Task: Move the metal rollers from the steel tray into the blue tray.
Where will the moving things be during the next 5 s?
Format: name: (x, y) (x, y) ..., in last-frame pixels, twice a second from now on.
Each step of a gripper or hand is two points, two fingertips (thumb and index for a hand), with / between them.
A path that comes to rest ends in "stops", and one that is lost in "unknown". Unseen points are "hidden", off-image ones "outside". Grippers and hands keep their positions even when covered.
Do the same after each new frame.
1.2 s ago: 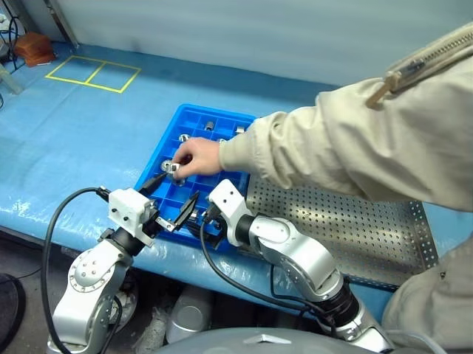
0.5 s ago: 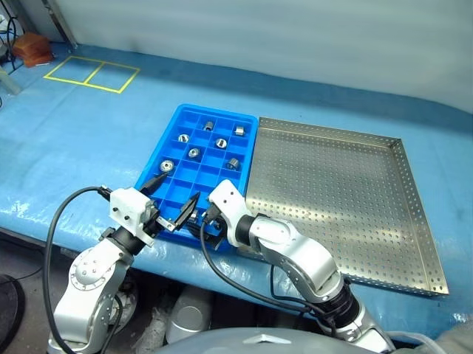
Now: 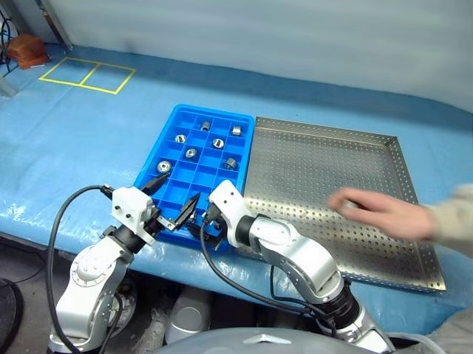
small metal roller: (349, 206) (270, 198) (271, 197) (271, 197) (271, 197) hidden (243, 192) (238, 191) (229, 187) (204, 165) (174, 153)
wide metal roller: hidden hidden hidden (323, 221) (325, 223) hidden hidden (292, 206) (286, 205) hidden hidden
left gripper: (169, 173)/(200, 192) (167, 170)/(198, 189) (164, 168)/(196, 187) (164, 168)/(196, 186) (171, 161)/(202, 181) (194, 149)/(221, 174) (233, 153)/(251, 179) (245, 175)/(255, 199) (230, 180)/(237, 194) (201, 159)/(214, 170) (167, 146)/(186, 153)
right gripper: (207, 205)/(183, 221) (207, 205)/(182, 222) (206, 206)/(181, 223) (208, 202)/(182, 219) (222, 184)/(196, 202) (255, 160)/(227, 179) (297, 177)/(262, 186) (318, 195)/(282, 200) (318, 193)/(282, 199) (295, 181)/(260, 192) (271, 173)/(240, 190)
human hand: (341, 212)/(330, 203) (266, 209)/(256, 196) outside (329, 232)/(322, 211) (344, 240)/(337, 211) outside outside outside outside outside outside

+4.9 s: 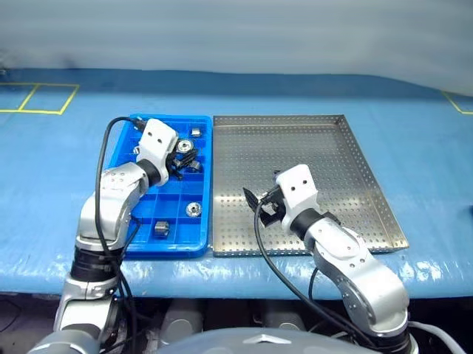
small metal roller: (185, 148) (164, 170) (152, 192) (157, 198) hidden (126, 216) (123, 218) (123, 218) (123, 218) hidden hidden
wide metal roller: hidden hidden (311, 215) hidden (294, 208) (281, 203) (279, 201) (280, 202) (272, 168) (213, 144) (181, 164)
left gripper: (177, 142)/(197, 150) (158, 165)/(176, 171) (146, 189)/(164, 193) (164, 155)/(190, 169) (228, 149)/(249, 171) (271, 166)/(287, 192) (280, 187)/(296, 213) (282, 194)/(293, 210) (273, 160)/(288, 173) (210, 136)/(229, 144) (175, 158)/(194, 164)
right gripper: (276, 172)/(243, 187) (255, 177)/(227, 198) (236, 181)/(211, 208) (263, 181)/(235, 202) (304, 195)/(270, 208) (333, 213)/(295, 221) (327, 212)/(289, 220) (326, 210)/(287, 218) (310, 198)/(274, 210) (272, 184)/(241, 202) (256, 184)/(228, 206)

